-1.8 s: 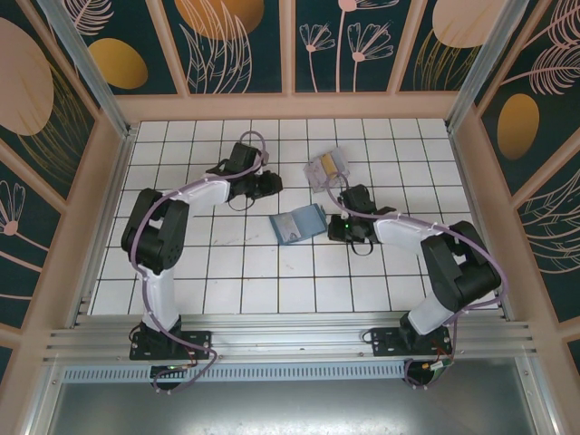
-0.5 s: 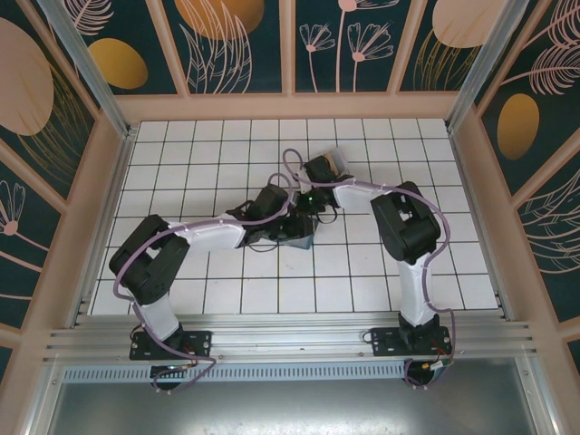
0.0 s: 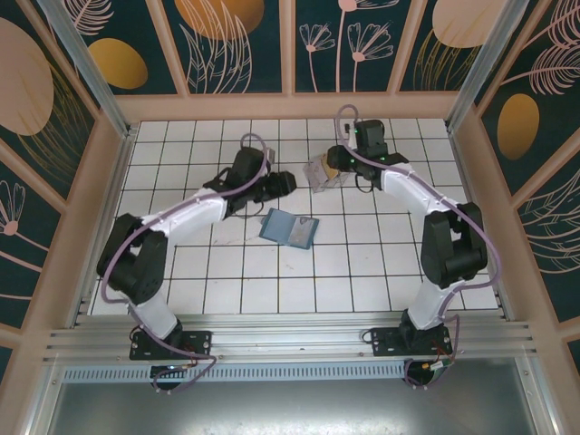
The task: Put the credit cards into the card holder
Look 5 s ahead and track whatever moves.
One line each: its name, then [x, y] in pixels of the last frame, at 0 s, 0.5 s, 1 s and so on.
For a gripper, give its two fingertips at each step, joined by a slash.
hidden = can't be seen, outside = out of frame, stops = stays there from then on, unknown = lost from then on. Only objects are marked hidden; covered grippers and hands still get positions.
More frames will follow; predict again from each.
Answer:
white card with black stripe: [338, 160] [338, 160] [338, 160] [338, 160] [338, 160] [339, 163] [343, 165] [349, 168] [353, 168] stops
robot's left gripper: [282, 188]/[294, 184] [301, 159]/[313, 156] [303, 172]/[313, 169] [305, 176]/[315, 172] [304, 176]/[314, 173] [304, 176]/[314, 173] [304, 177]/[313, 174] [304, 177]/[313, 174] [303, 177]/[313, 174] [301, 170]/[312, 167] [298, 170]/[309, 167]
robot's right gripper: [331, 156]/[343, 157] [335, 153]/[352, 155] [334, 156]/[352, 157] [334, 159]/[351, 159] [337, 159]/[354, 159] [339, 155]/[356, 155] [344, 152]/[354, 152] [344, 155]/[349, 155] [366, 153]/[378, 157] [352, 162]/[372, 165] [352, 165]/[373, 165]

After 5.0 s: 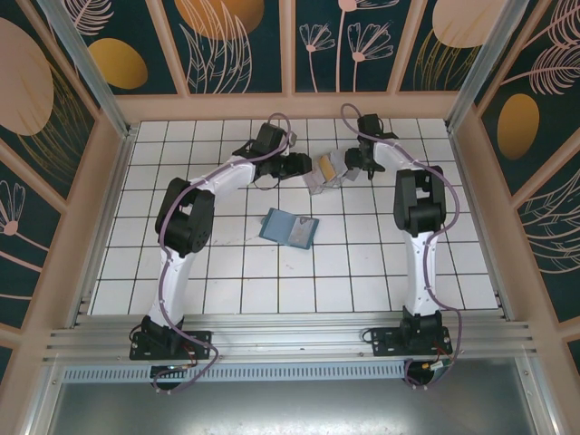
white card with black stripe: [353, 170] [383, 176] [426, 189] [444, 197] [452, 199] [452, 199] [452, 199] [450, 199] [444, 199] stops
robot's right gripper: [352, 165]/[373, 166] [385, 170]/[407, 172] [431, 184]/[453, 192] [450, 192]/[472, 202] [458, 195]/[476, 206] [457, 194]/[470, 205] [460, 196]/[468, 202] [464, 198]/[467, 200] [460, 192]/[468, 198] [439, 191]/[460, 201] [439, 193]/[461, 200]

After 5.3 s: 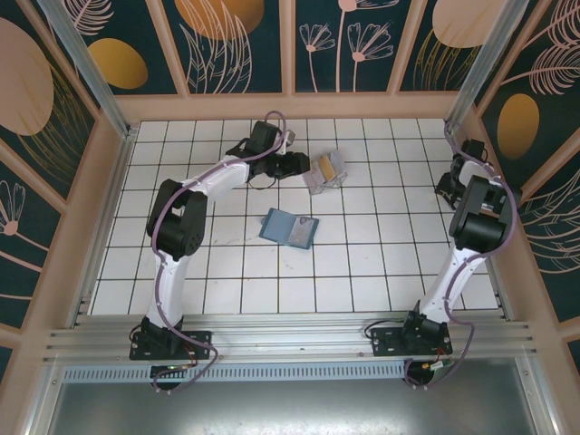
white card with black stripe: [447, 197] hidden hidden hidden hidden hidden [454, 195] [450, 194] [435, 185] [411, 165] [364, 146]
robot's left gripper: [298, 170]/[308, 167] [298, 168]/[309, 165] [299, 167]/[310, 164] [299, 167]/[310, 164] [299, 167]/[310, 164] [299, 167]/[310, 164] [300, 164]/[311, 161] [300, 163]/[311, 159] [301, 162]/[311, 159] [303, 158]/[313, 154] [308, 157]/[315, 150]
robot's right gripper: [446, 193]/[468, 202] [454, 195]/[476, 205] [454, 195]/[476, 207] [454, 195]/[474, 208] [454, 196]/[473, 210] [460, 198]/[470, 207] [465, 200]/[467, 202] [463, 199]/[464, 200] [450, 184]/[450, 184] [427, 163]/[427, 163] [371, 139]/[371, 139]

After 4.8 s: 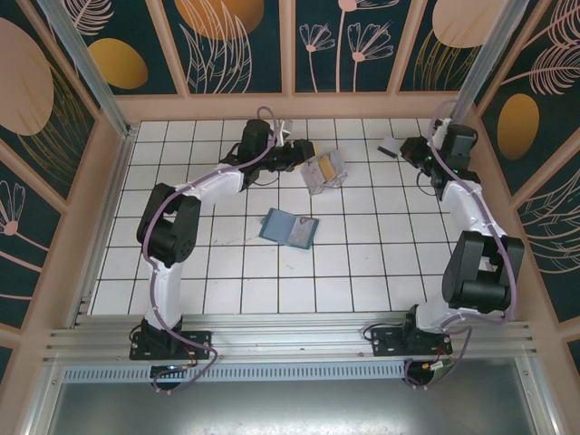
white card with black stripe: [391, 148] [324, 144] [322, 151] [319, 158] [316, 165] [314, 172] [301, 225] stops
robot's left gripper: [308, 157]/[316, 151] [310, 151]/[313, 142] [311, 141]/[311, 141] [318, 151]/[318, 151] [314, 163]/[315, 163] [307, 163]/[312, 161] [255, 198]/[266, 195] [251, 214]/[265, 211] [261, 213]/[272, 211] [263, 215]/[267, 215] [261, 220]/[263, 219]
robot's right gripper: [403, 144]/[403, 145] [339, 140]/[339, 140] [329, 141]/[329, 141] [343, 142]/[350, 147] [317, 162]/[322, 165] [318, 167]/[318, 167] [304, 221]/[304, 221] [304, 224]/[304, 224] [302, 226]/[302, 227] [299, 227]/[299, 227] [298, 223]/[298, 223]

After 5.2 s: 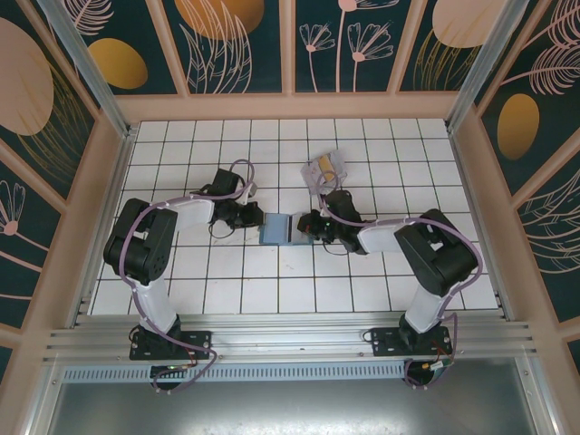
white card with black stripe: [298, 228] [295, 227] [291, 229] [284, 229] [283, 229] [283, 230] [281, 230] [280, 230] [278, 230] [277, 230] [280, 223]
robot's left gripper: [261, 221]/[263, 221] [261, 224]/[263, 224] [262, 224]/[263, 224] [262, 224]/[263, 224] [262, 224]/[264, 224] [262, 224]/[264, 224] [263, 224]/[264, 224] [258, 223]/[267, 221] [269, 211]/[282, 213] [259, 230]/[272, 234] [267, 224]/[268, 225]
robot's right gripper: [298, 225]/[298, 225] [294, 224]/[294, 224] [291, 226]/[291, 226] [281, 225]/[282, 225] [286, 223]/[294, 224] [291, 225]/[291, 225] [285, 227]/[285, 227] [288, 224]/[288, 224] [294, 227]/[294, 227] stops

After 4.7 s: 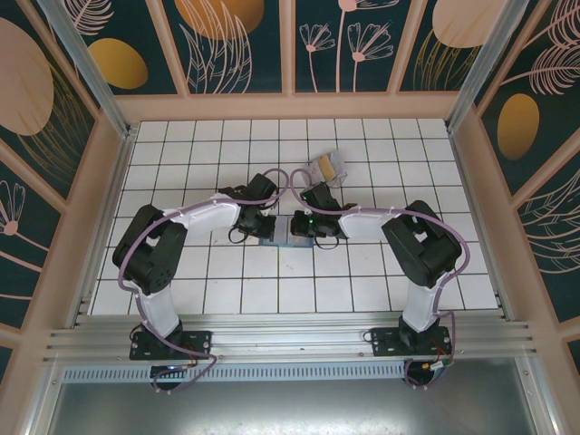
white card with black stripe: [276, 230] [282, 218] hidden hidden hidden hidden hidden hidden hidden hidden hidden
robot's left gripper: [263, 231]/[267, 232] [272, 214]/[272, 214] [279, 208]/[279, 208] [281, 206]/[281, 206] [279, 205]/[280, 205] [276, 206]/[277, 206] [277, 207]/[277, 207] [276, 208]/[276, 208] [277, 208]/[277, 208] [265, 226]/[266, 226] [261, 223]/[274, 222]
robot's right gripper: [294, 228]/[294, 228] [289, 224]/[297, 225] [286, 222]/[298, 227] [282, 216]/[296, 224] [284, 219]/[296, 225] [286, 221]/[297, 226] [286, 219]/[299, 225] [293, 210]/[307, 218] [289, 207]/[303, 214] [310, 201]/[324, 209] [329, 165]/[347, 168]

